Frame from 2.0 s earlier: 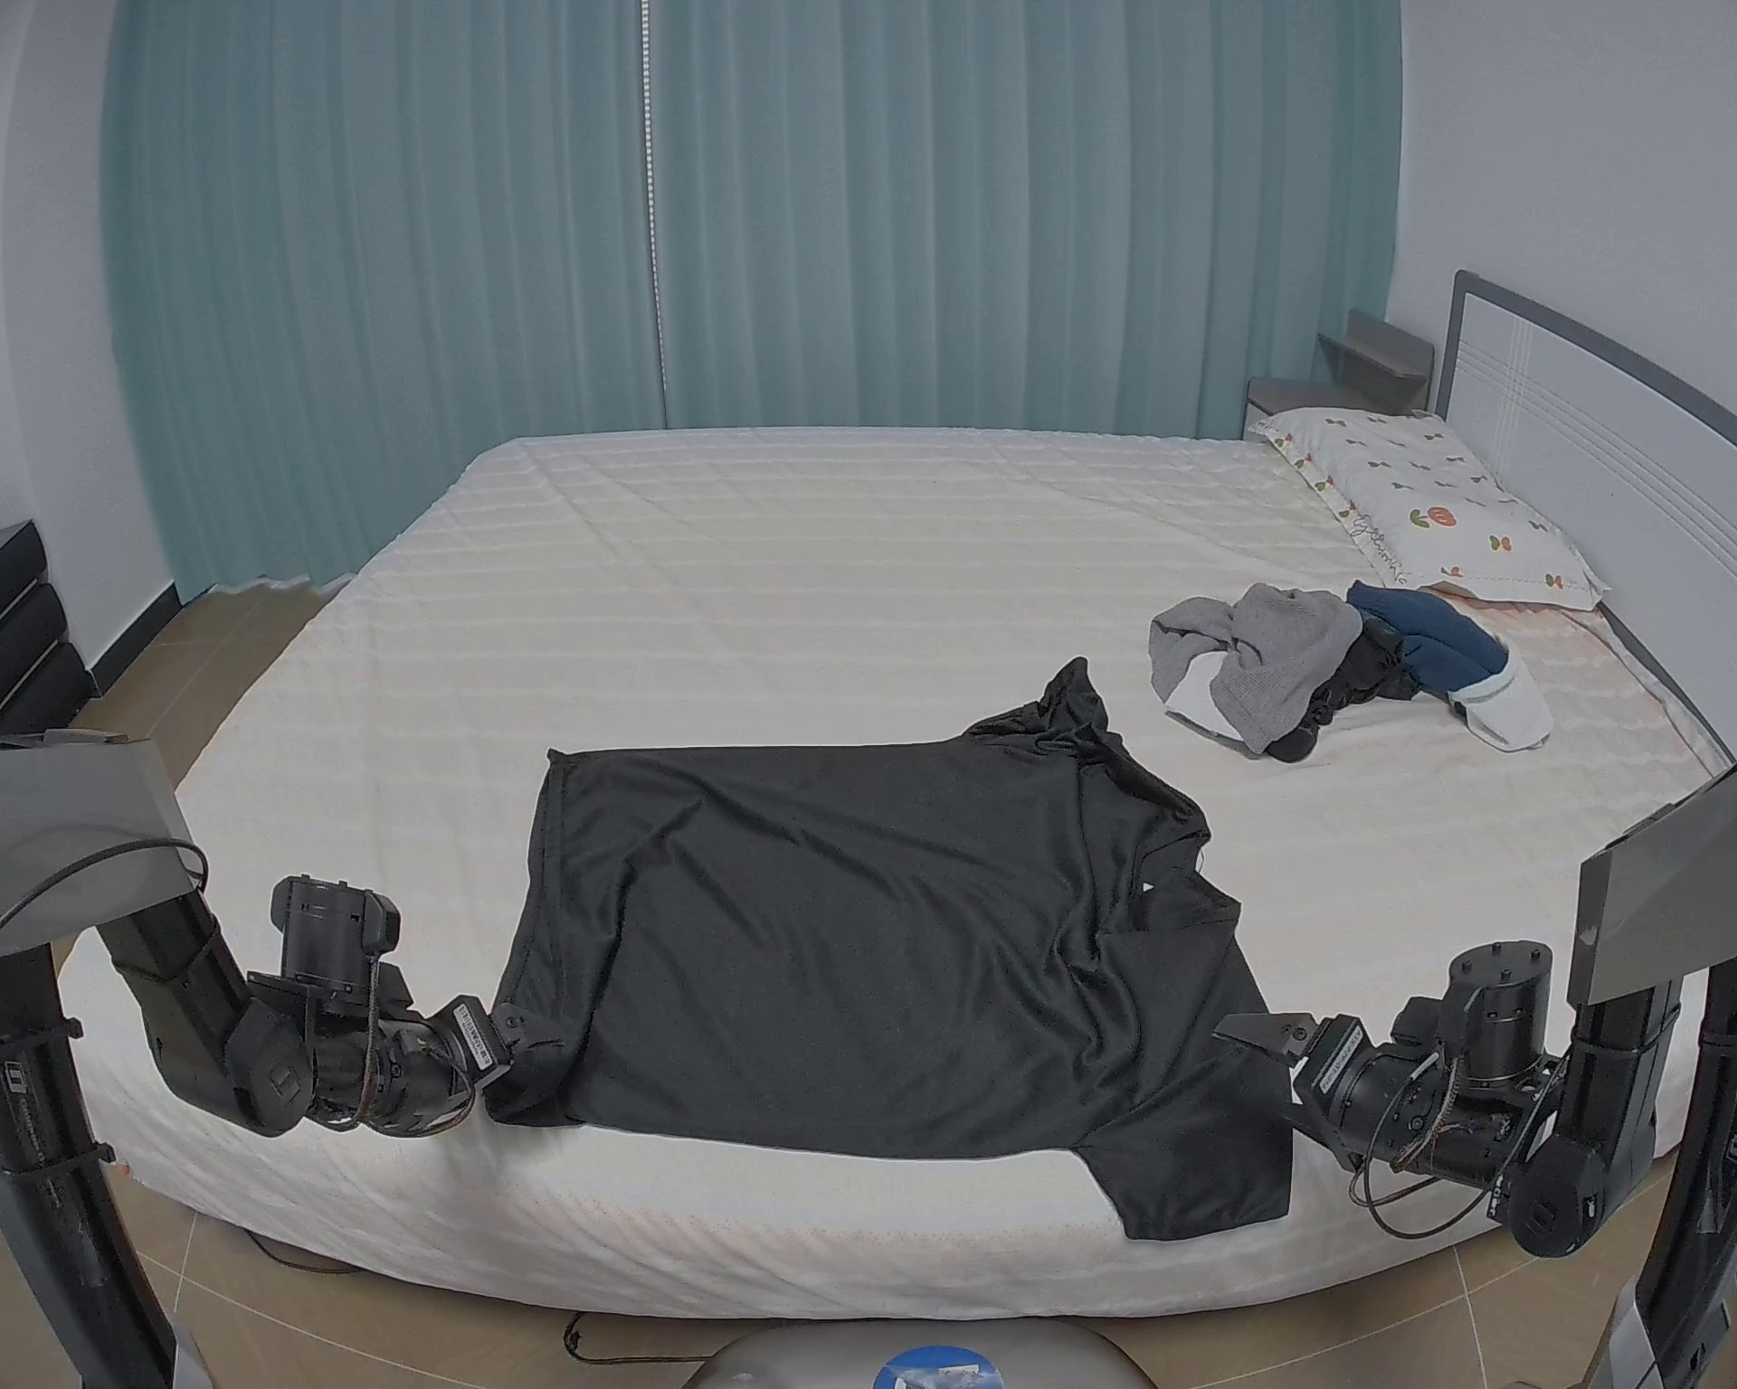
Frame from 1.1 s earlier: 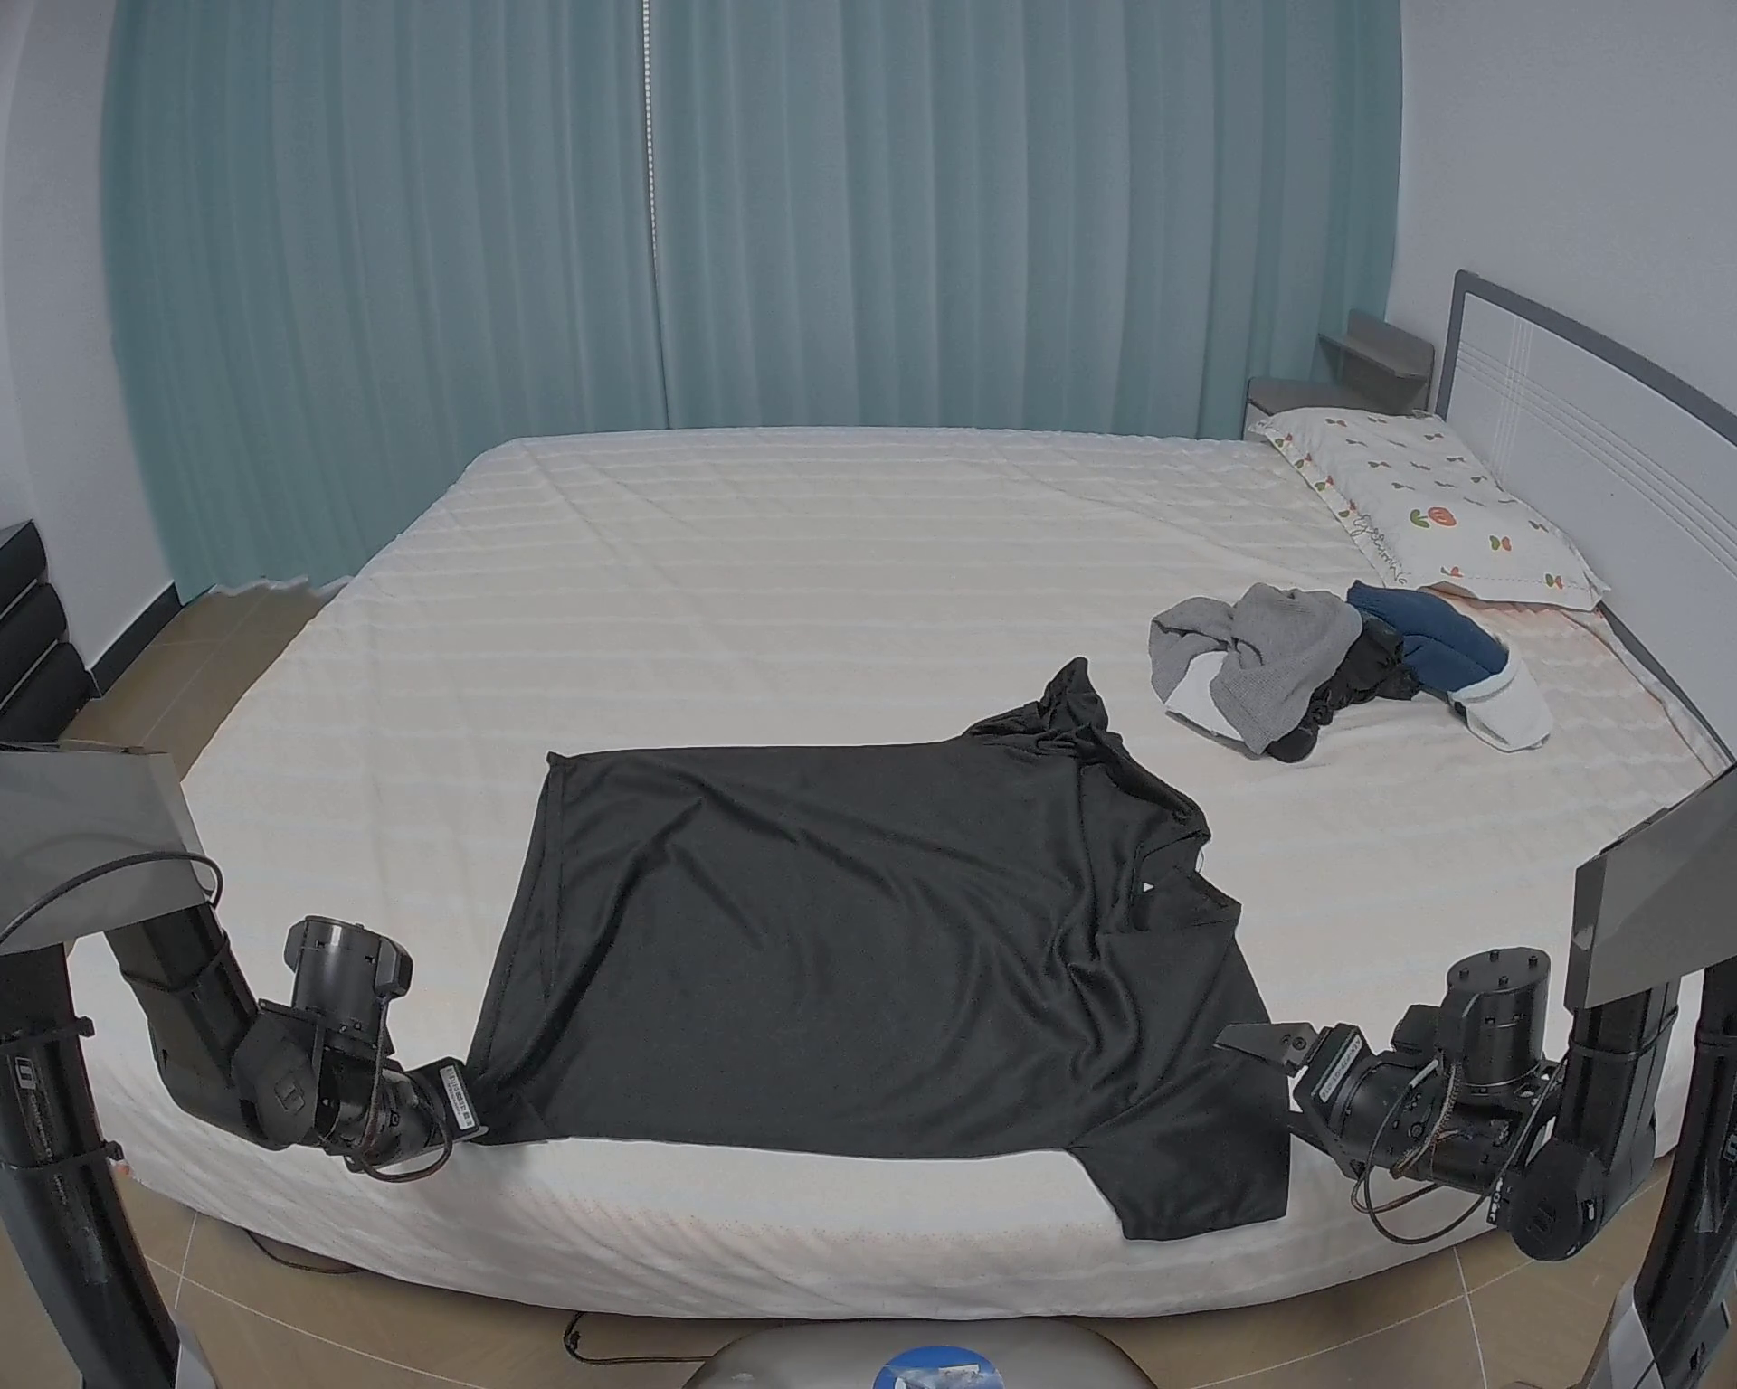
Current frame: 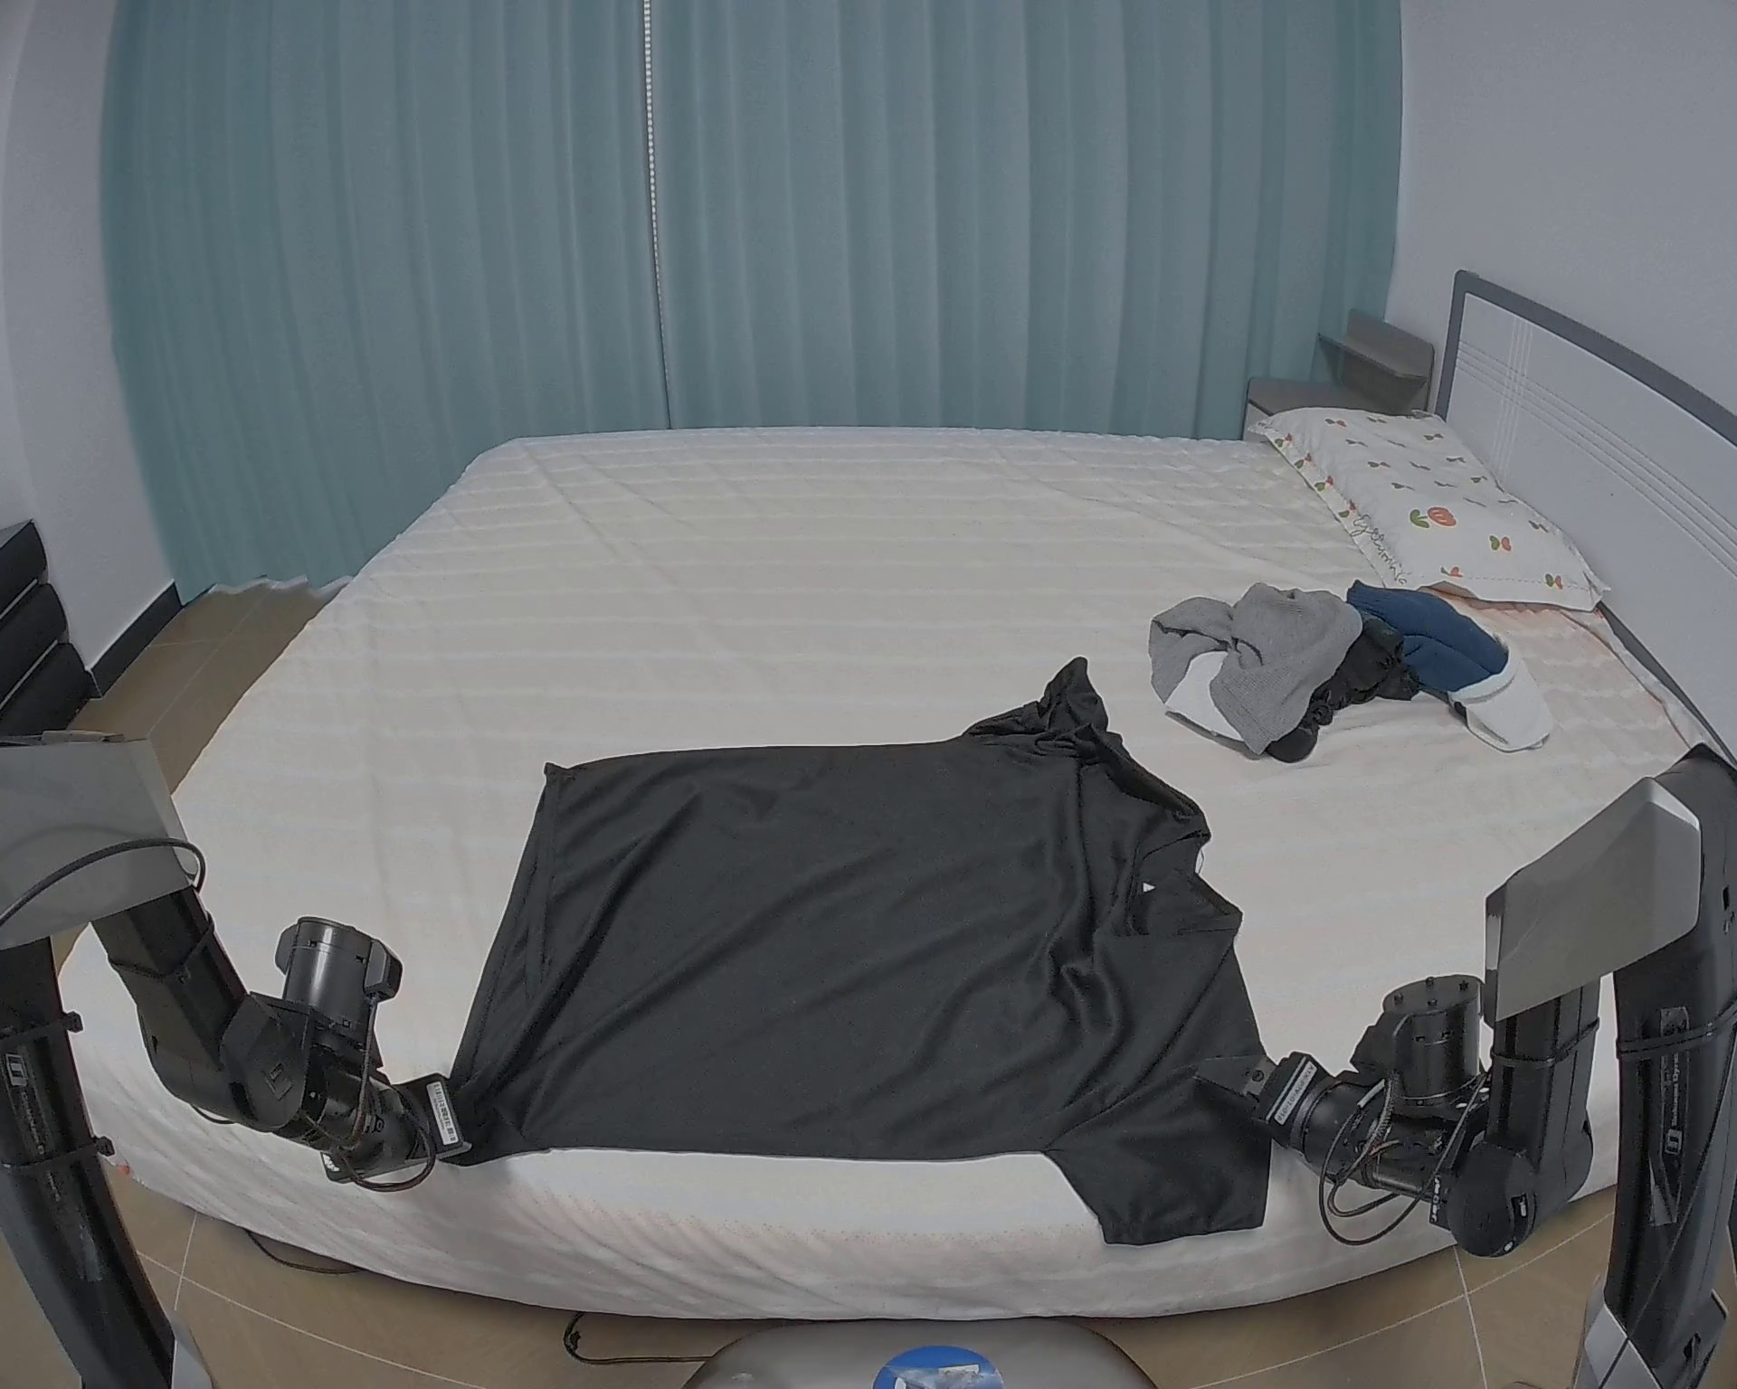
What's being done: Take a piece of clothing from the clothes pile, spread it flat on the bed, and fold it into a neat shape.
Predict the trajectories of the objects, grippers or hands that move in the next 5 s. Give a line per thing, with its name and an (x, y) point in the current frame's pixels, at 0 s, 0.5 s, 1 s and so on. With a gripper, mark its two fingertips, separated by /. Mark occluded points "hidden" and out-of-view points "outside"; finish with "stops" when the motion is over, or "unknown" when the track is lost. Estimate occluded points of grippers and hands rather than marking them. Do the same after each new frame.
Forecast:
black T-shirt: (874, 960) (879, 960) (896, 972) (907, 979) (904, 978) (912, 981) (928, 1000) (928, 1024) (928, 1041) stops
robot's left gripper: (435, 1149)/(440, 1148) (434, 1152)/(440, 1150) (432, 1171)/(439, 1170) (387, 1185)/(497, 1166) (405, 1129)/(509, 1087) (414, 1100)/(513, 1046) (430, 1086)/(524, 1020) (449, 1010)/(527, 924) (456, 999)/(529, 910) (489, 886)/(558, 798) (539, 827)/(604, 749)
robot's right gripper: (1206, 1056)/(1274, 1115) (1284, 1106)/(1289, 1108) (1353, 1114)/(1357, 1115) (1327, 1108)/(1394, 1130) (1328, 1030)/(1391, 1089) (1325, 1010)/(1385, 1072) (1323, 1012)/(1383, 1074) (1316, 1001)/(1367, 1073) (1308, 998)/(1359, 1071) (1298, 998)/(1344, 1078) (1283, 1011)/(1326, 1092)

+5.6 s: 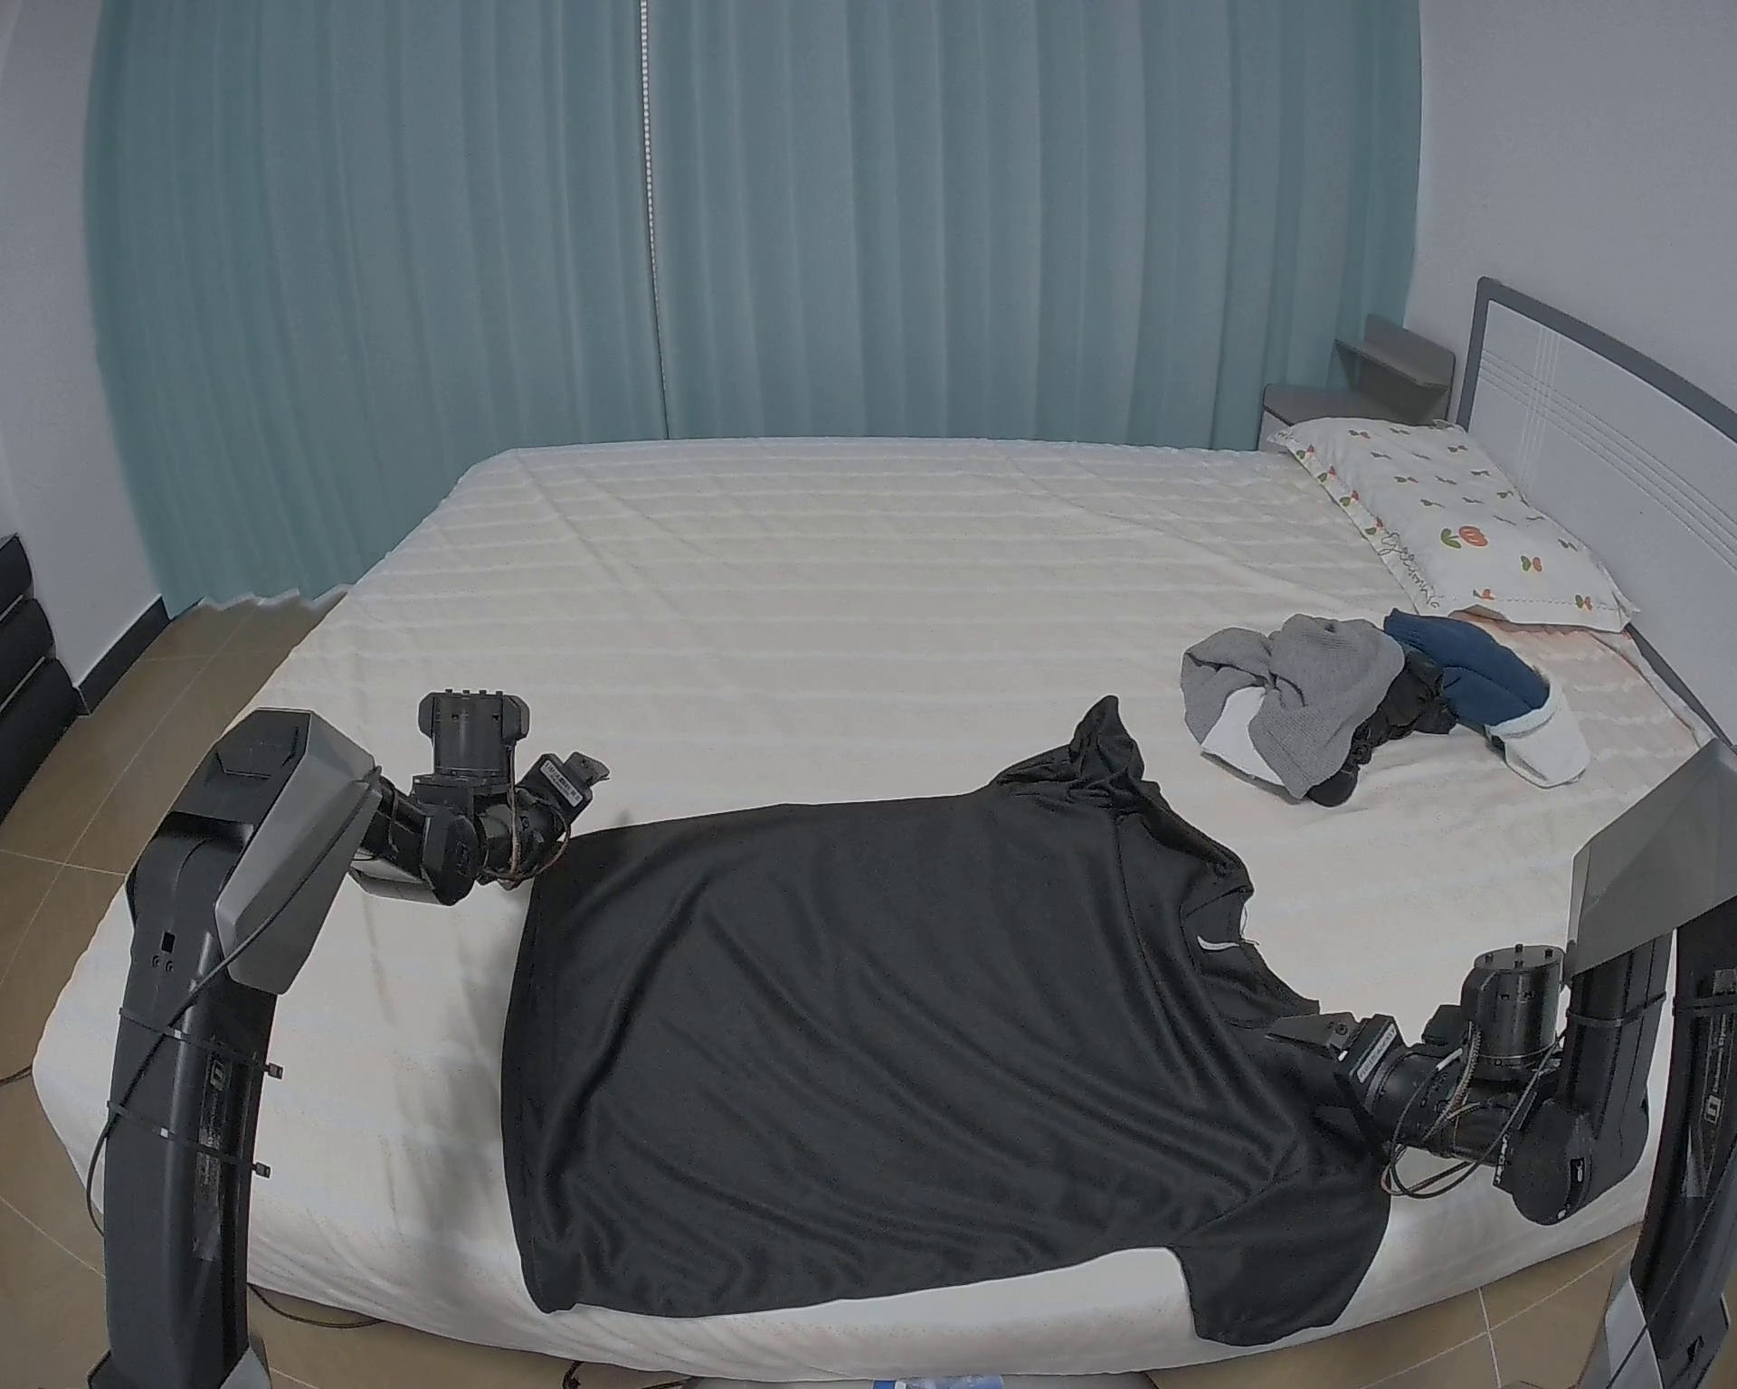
black T-shirt: (925, 1050) (925, 1050) (925, 1047) (925, 1036) (925, 1036) (925, 1021) (925, 1005) stops
robot's left gripper: (535, 849)/(599, 775) (525, 859)/(594, 791) (553, 823)/(556, 819) (537, 792)/(541, 788) (506, 830)/(568, 765) (492, 862)/(550, 779) (472, 997)/(536, 909) (463, 1109)/(540, 1051) (507, 1199)/(602, 1168) (520, 1194)/(581, 1178) (513, 1186)/(518, 1185)

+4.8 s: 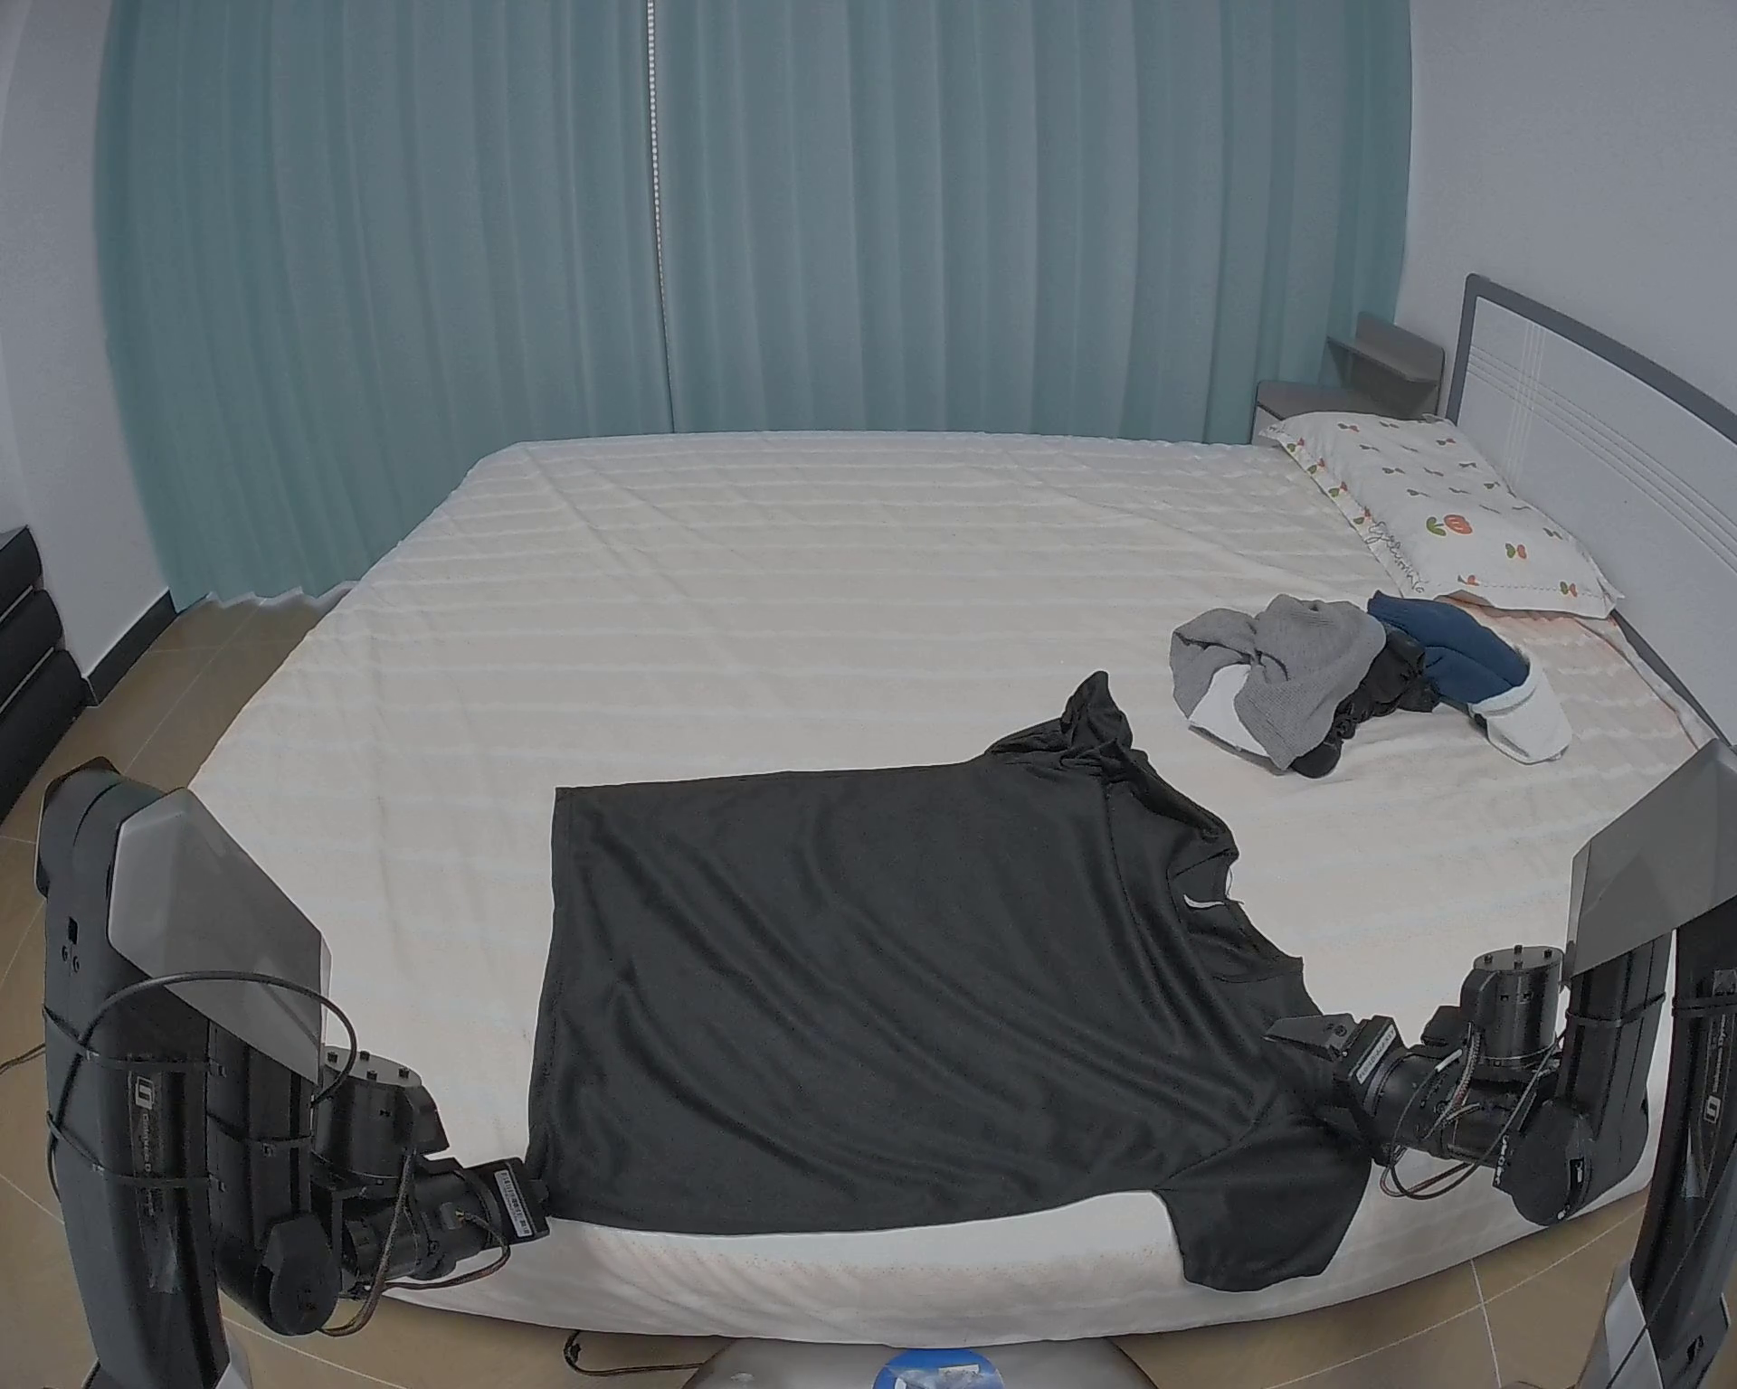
black T-shirt: (925, 998) (922, 1000) (919, 1003) (917, 1004) (917, 1004) (920, 1006) (918, 1013) (917, 1016) (917, 1017) (923, 1015) (955, 1036)
robot's left gripper: (533, 1191)/(539, 1190) (501, 1219)/(507, 1218) (501, 1223)/(507, 1222) (499, 1222)/(505, 1221) (500, 1224)/(506, 1223) (493, 1223)/(500, 1222) (475, 1237)/(482, 1237) (422, 1233)/(537, 1229) (425, 1199)/(539, 1186) (414, 1177)/(523, 1153) (426, 1153)/(529, 1119)
robot's right gripper: (1278, 1021)/(1321, 1101) (1278, 1021)/(1321, 1101) (1287, 1013)/(1343, 1082) (1297, 1060)/(1371, 1105) (1312, 1113)/(1343, 1127) (1345, 1141)/(1350, 1142) (1347, 1176)/(1352, 1177) (1317, 1162)/(1373, 1169) (1341, 1044)/(1426, 1069) (1293, 980)/(1378, 1007) (1233, 917)/(1320, 946)

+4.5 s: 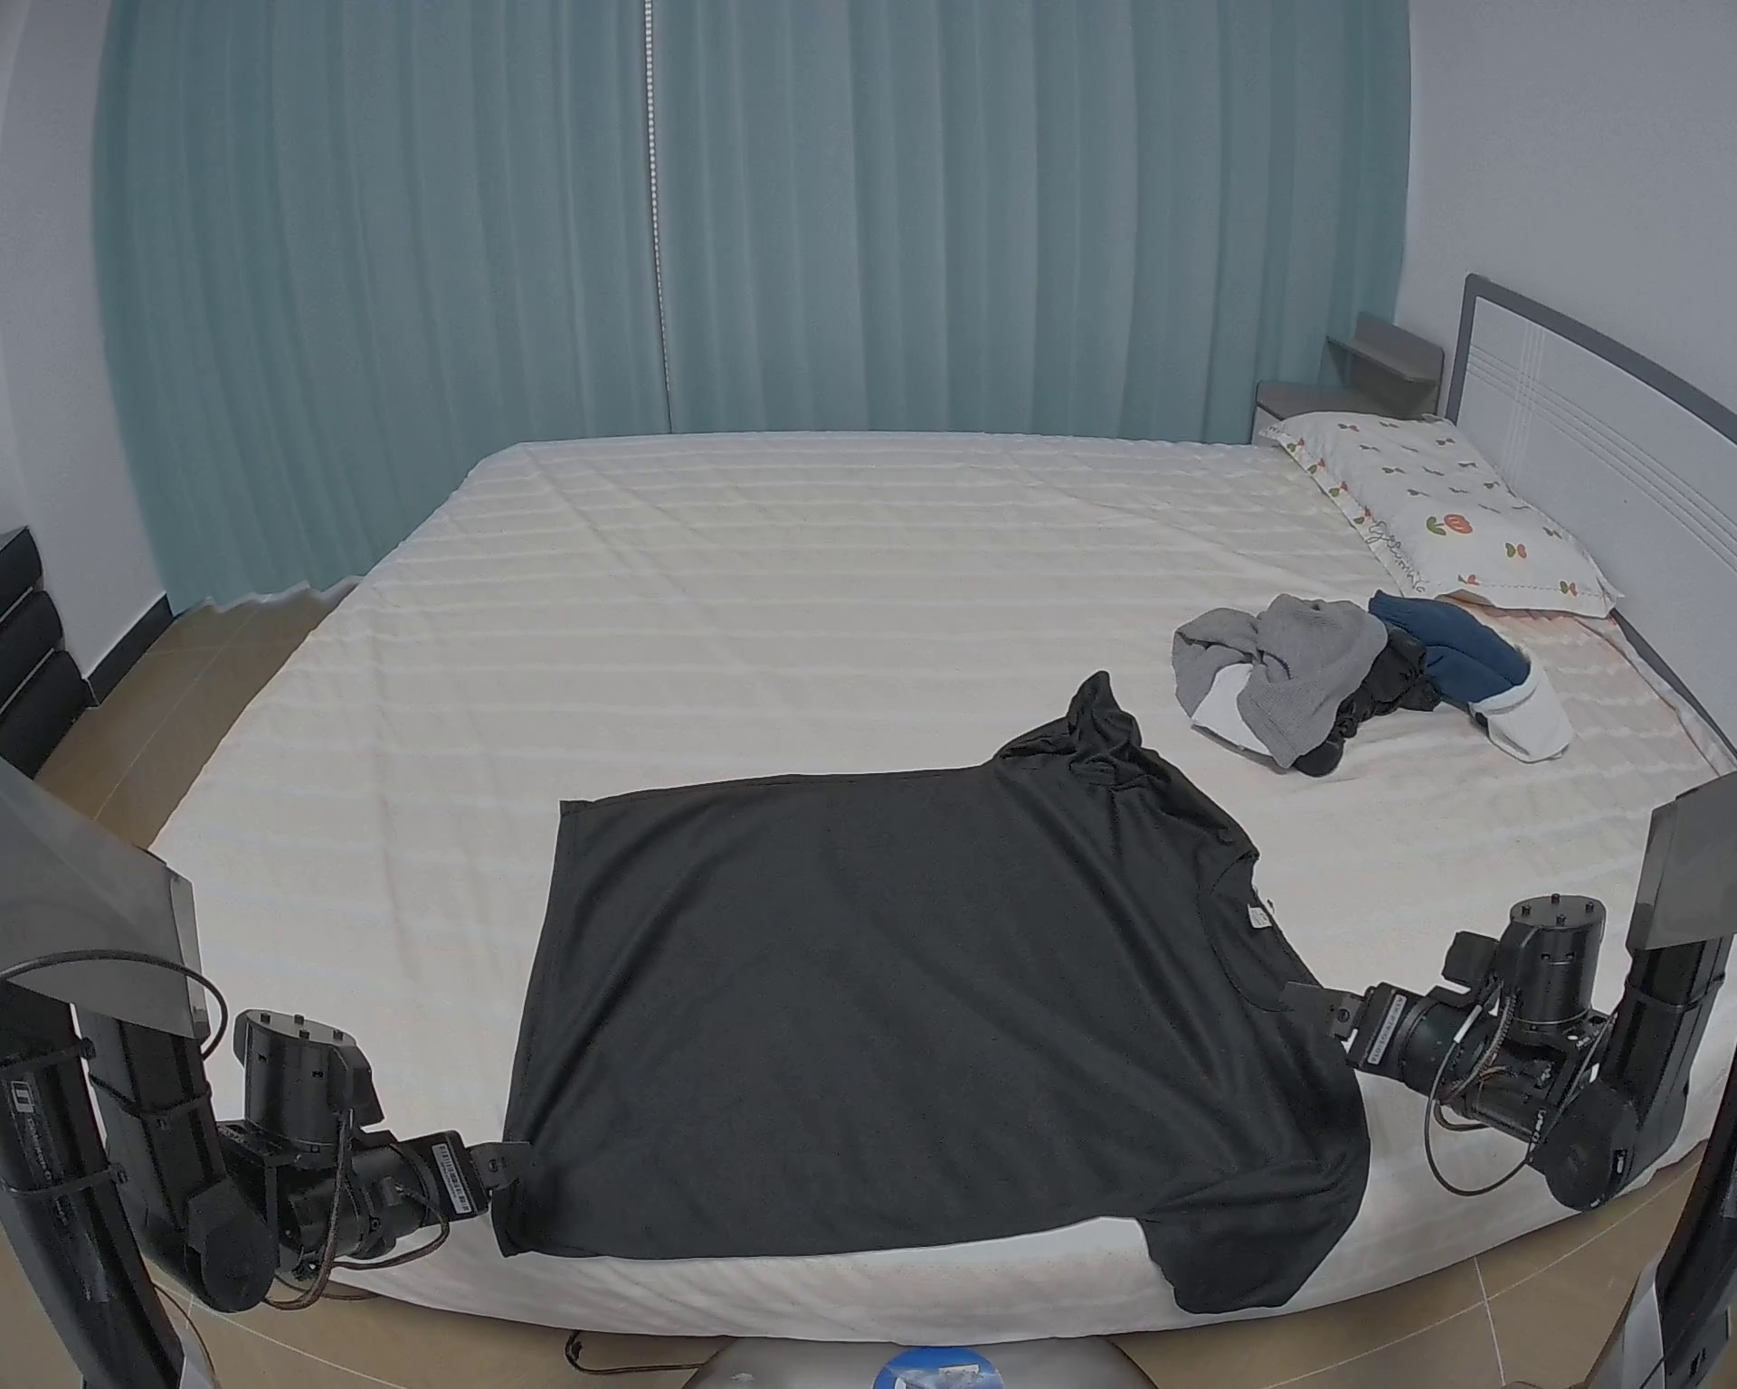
black T-shirt: (923, 1015) (955, 1036) (955, 1066) (955, 1071) (955, 1069) (955, 1068) (955, 1067) stops
robot's left gripper: (414, 1177)/(523, 1153) (426, 1153)/(529, 1119) (469, 1158)/(557, 1103) (493, 1167)/(569, 1098) (495, 1179)/(571, 1111) stops
robot's right gripper: (1293, 980)/(1378, 1007) (1233, 917)/(1320, 946) (1180, 825)/(1268, 860) (1129, 778)/(1215, 820) (1204, 733)/(1279, 781) (1233, 766)/(1308, 807) (1200, 776)/(1282, 800) (1236, 784)/(1246, 788) (1273, 783)/(1277, 784) (1238, 770)/(1306, 800) (1261, 798)/(1339, 835)

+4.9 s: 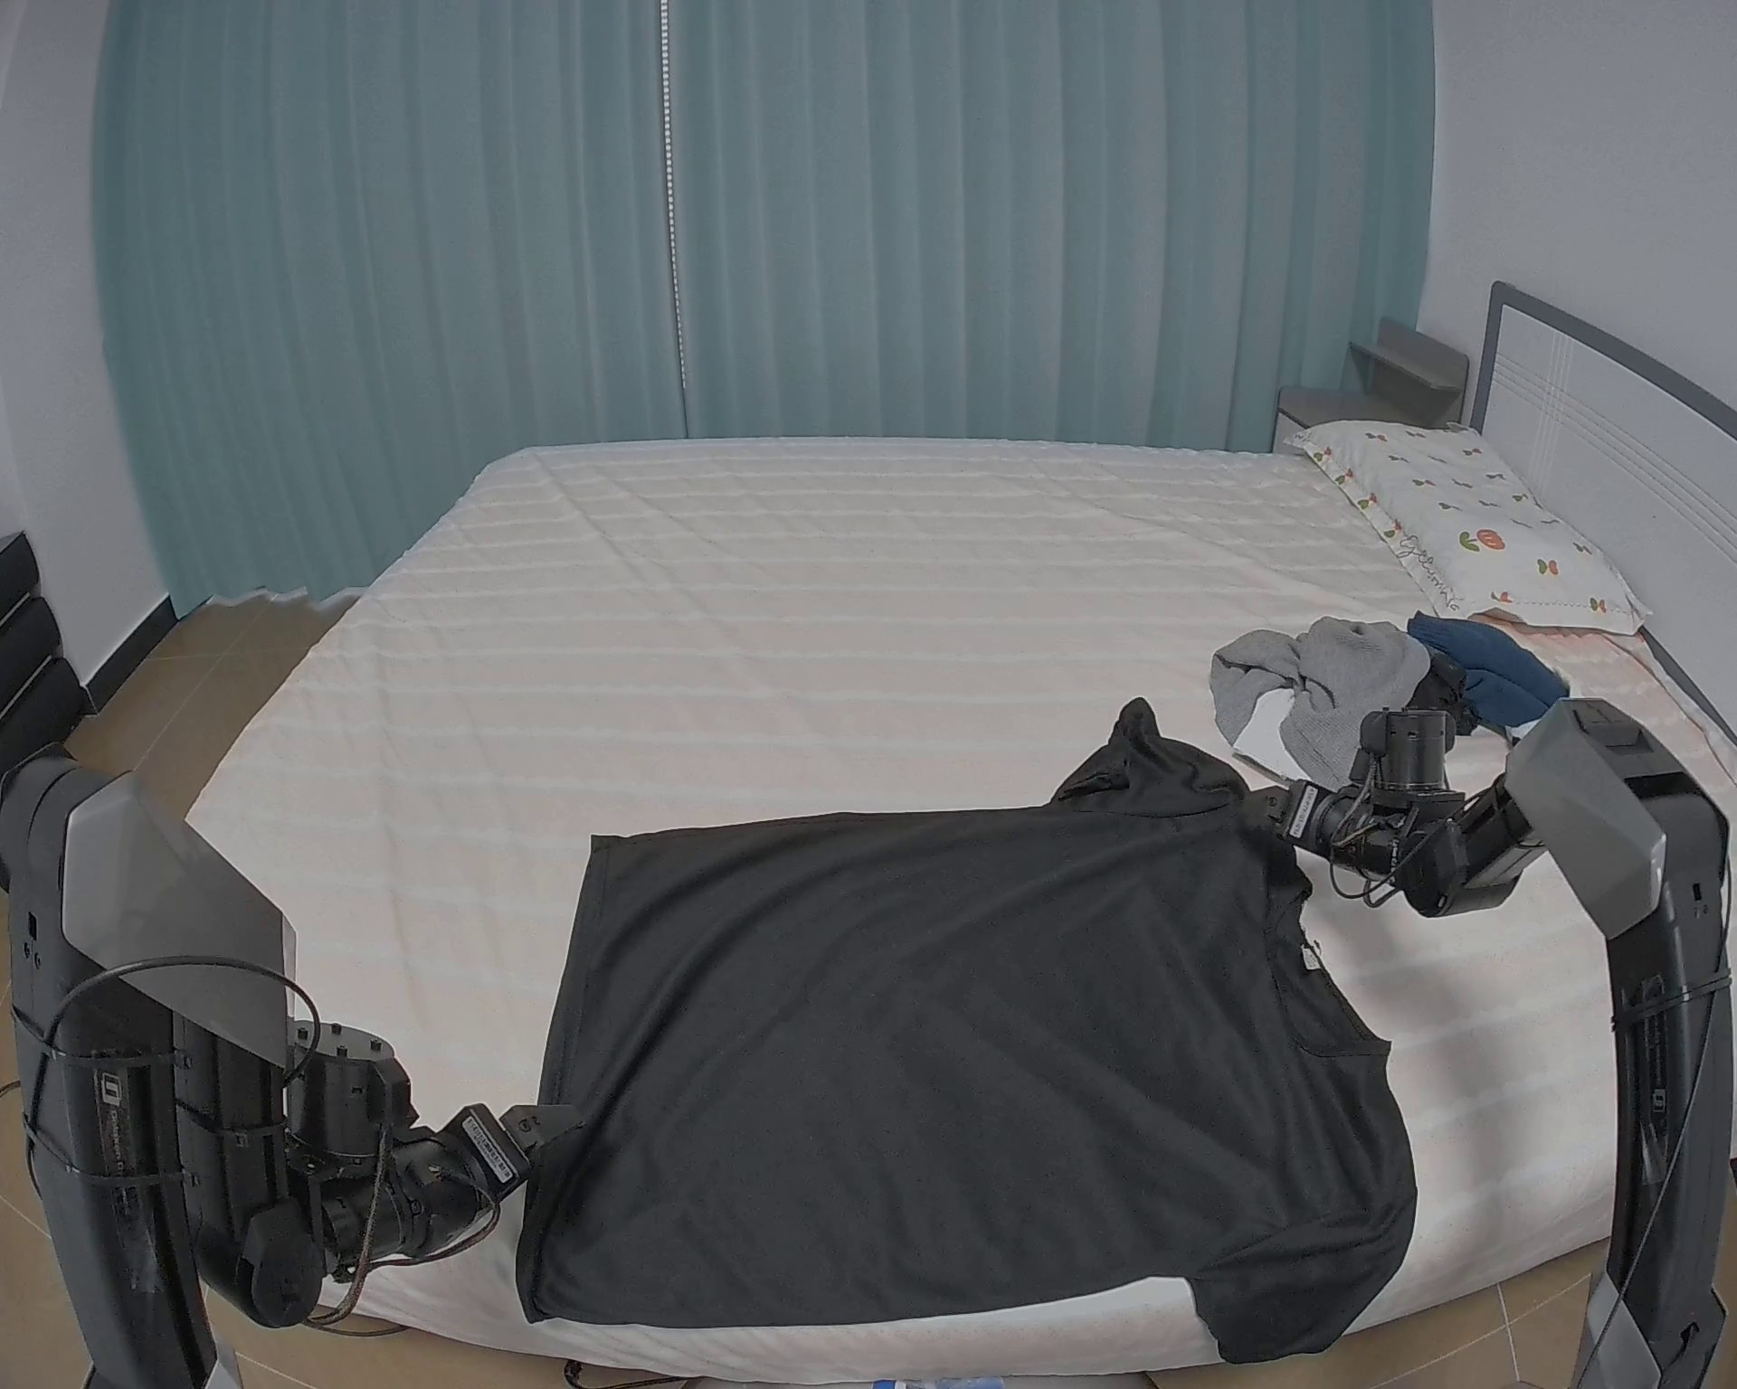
black T-shirt: (961, 1063) (961, 1020) (947, 1000) (905, 987) (852, 992) stops
robot's left gripper: (496, 1186)/(574, 1120) (497, 1185)/(575, 1118) (500, 1184)/(578, 1117) (514, 1183)/(590, 1112) (507, 1182)/(583, 1111) (506, 1184)/(583, 1113) (506, 1184)/(583, 1113) (506, 1184)/(583, 1113) (506, 1184)/(583, 1113) (498, 1178)/(573, 1105) (480, 1163)/(551, 1086)
robot's right gripper: (1255, 791)/(1333, 826) (1281, 867)/(1358, 909) (1288, 886)/(1347, 950) (1273, 890)/(1335, 951) (1202, 876)/(1277, 925) (1149, 885)/(1227, 929) (1204, 911)/(1208, 913) (1228, 904)/(1232, 906) (1247, 901)/(1252, 904) (1213, 876)/(1290, 924) (1236, 942)/(1316, 985)

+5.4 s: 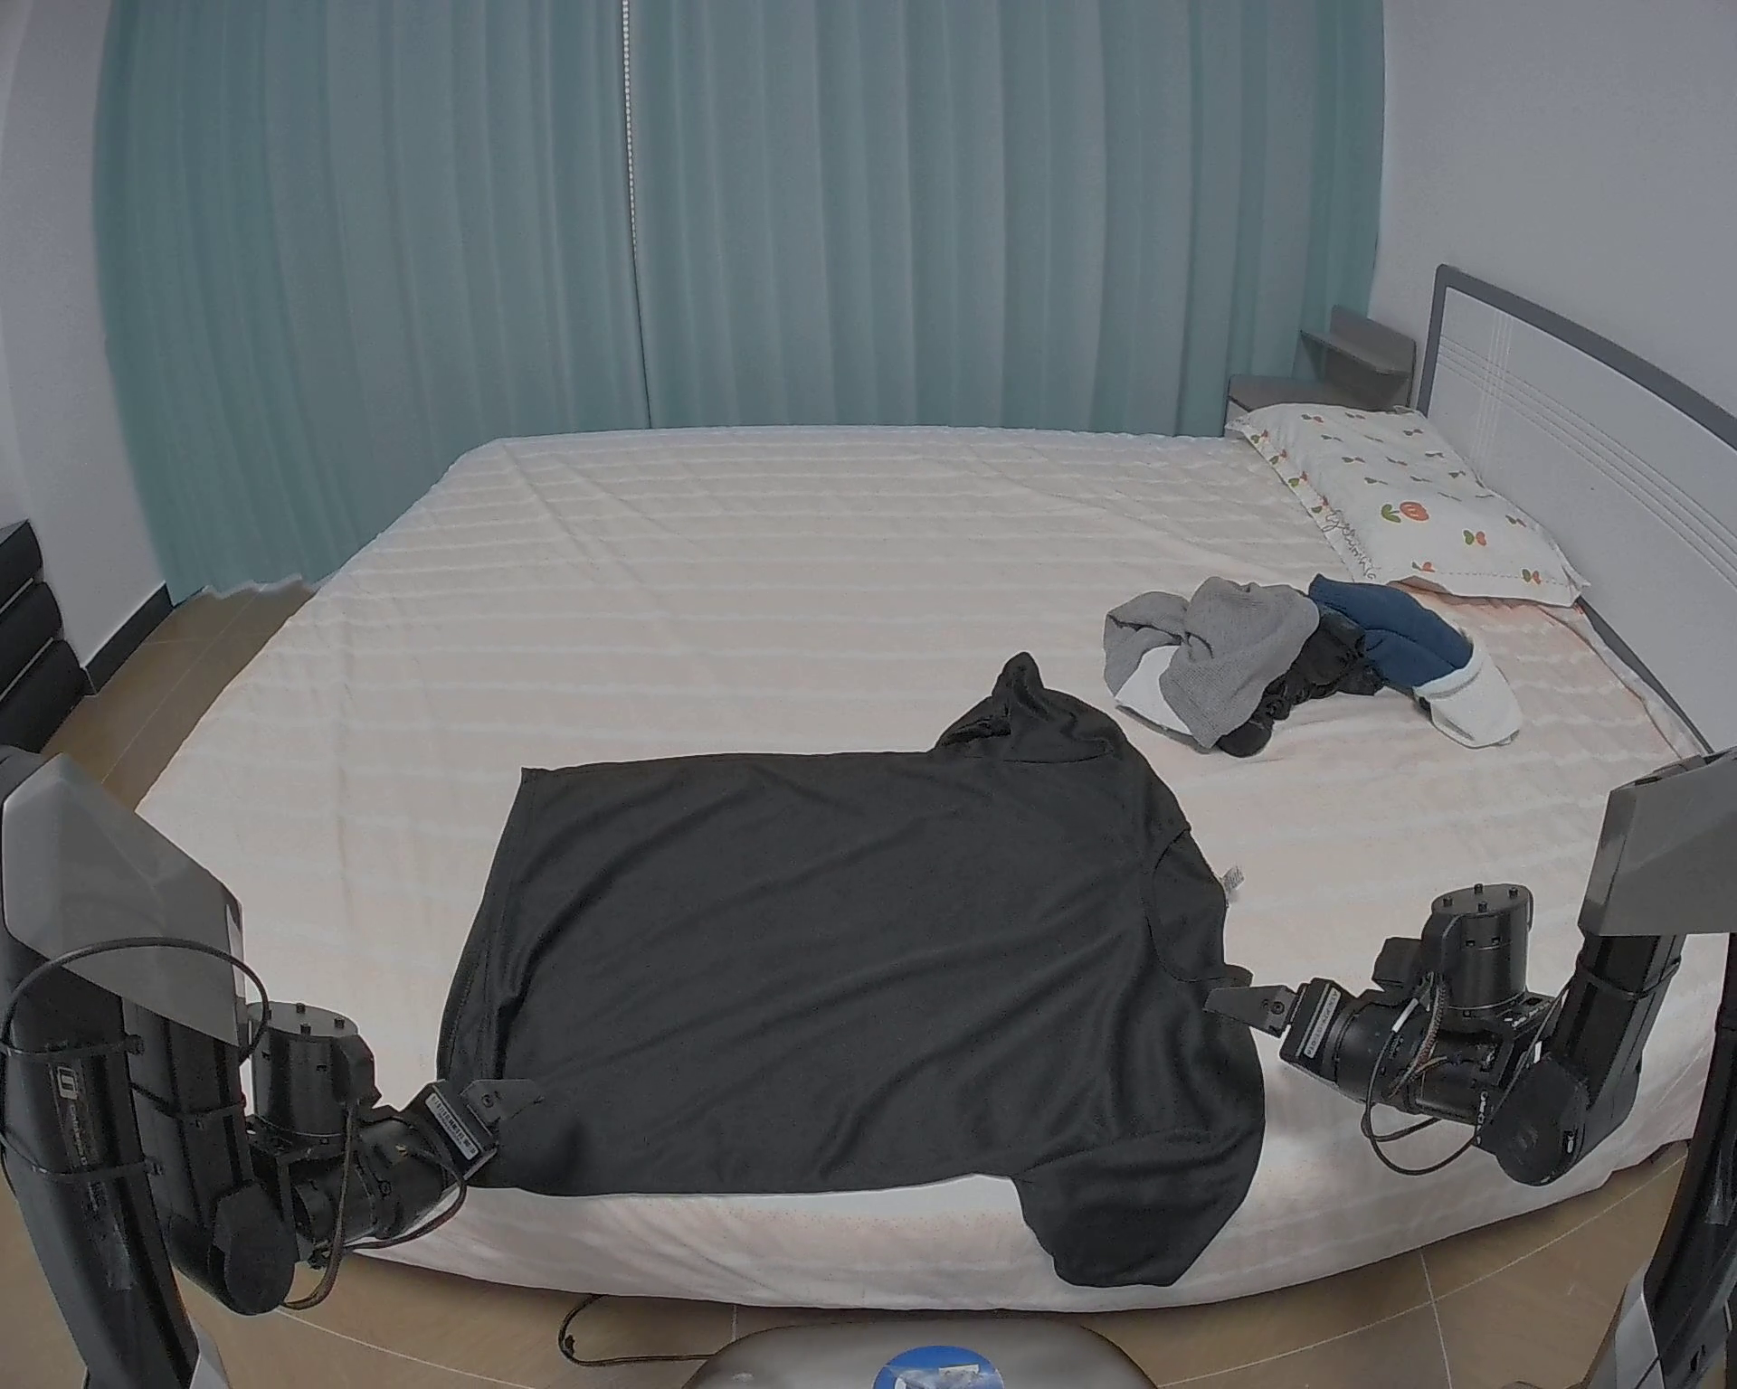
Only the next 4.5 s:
robot's left gripper: (457, 1164)/(532, 1092) (391, 1105)/(462, 1032) (452, 1038)/(528, 967) (442, 1125)/(536, 1078) (404, 1154)/(509, 1121) (435, 1143)/(463, 1132) (420, 1148)/(425, 1146) (414, 1145)/(425, 1141) (423, 1151)/(510, 1118) (418, 1145)/(508, 1127)
robot's right gripper: (1219, 985)/(1294, 1033) (1212, 987)/(1287, 1035) (1204, 992)/(1280, 1039) (1193, 1001)/(1271, 1046) (1193, 999)/(1271, 1043) (1193, 1000)/(1270, 1044) (1195, 1000)/(1273, 1044) (1197, 1001)/(1275, 1045) (1201, 1001)/(1278, 1046) (1246, 1017)/(1312, 1067)

